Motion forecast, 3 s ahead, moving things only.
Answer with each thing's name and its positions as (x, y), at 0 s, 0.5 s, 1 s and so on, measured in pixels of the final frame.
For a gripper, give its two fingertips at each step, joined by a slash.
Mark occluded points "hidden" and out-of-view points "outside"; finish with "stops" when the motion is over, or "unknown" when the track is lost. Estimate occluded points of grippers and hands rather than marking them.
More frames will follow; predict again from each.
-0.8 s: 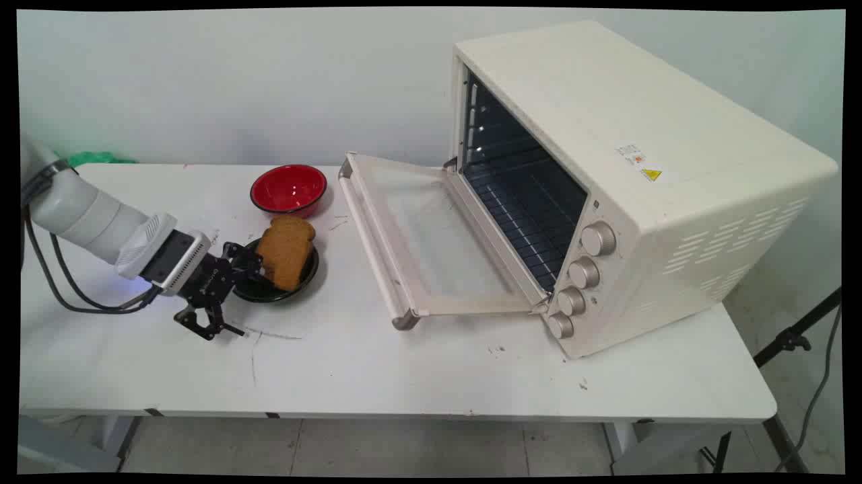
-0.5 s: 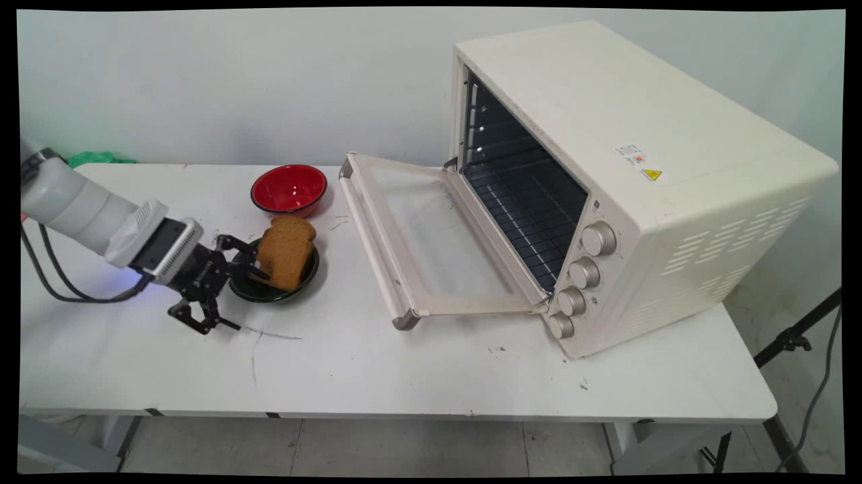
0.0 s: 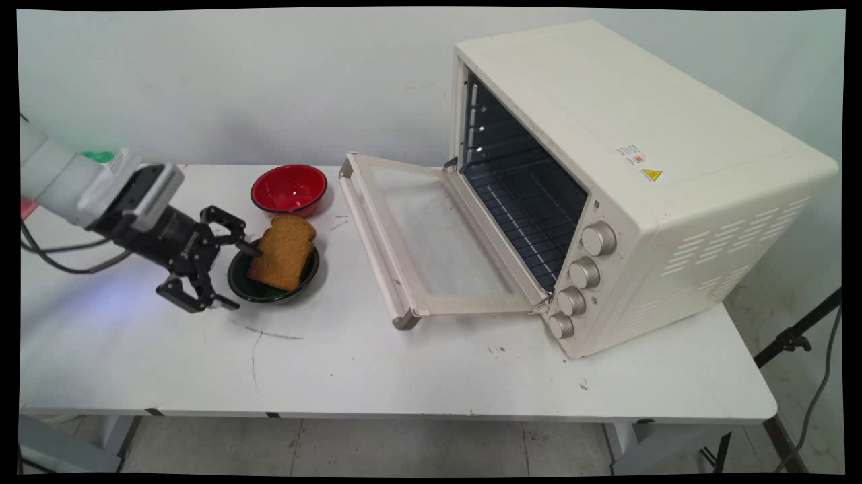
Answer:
oven door with glass window: (434, 239) (434, 239) (434, 239) (434, 239) (435, 238) (438, 235) (447, 226)
robot gripper: (238, 307)/(261, 254) (276, 286)/(290, 253) (314, 265)/(318, 251) (350, 246)/(346, 250) (371, 246)/(367, 250) (391, 240)/(387, 245) (403, 215)/(400, 221)

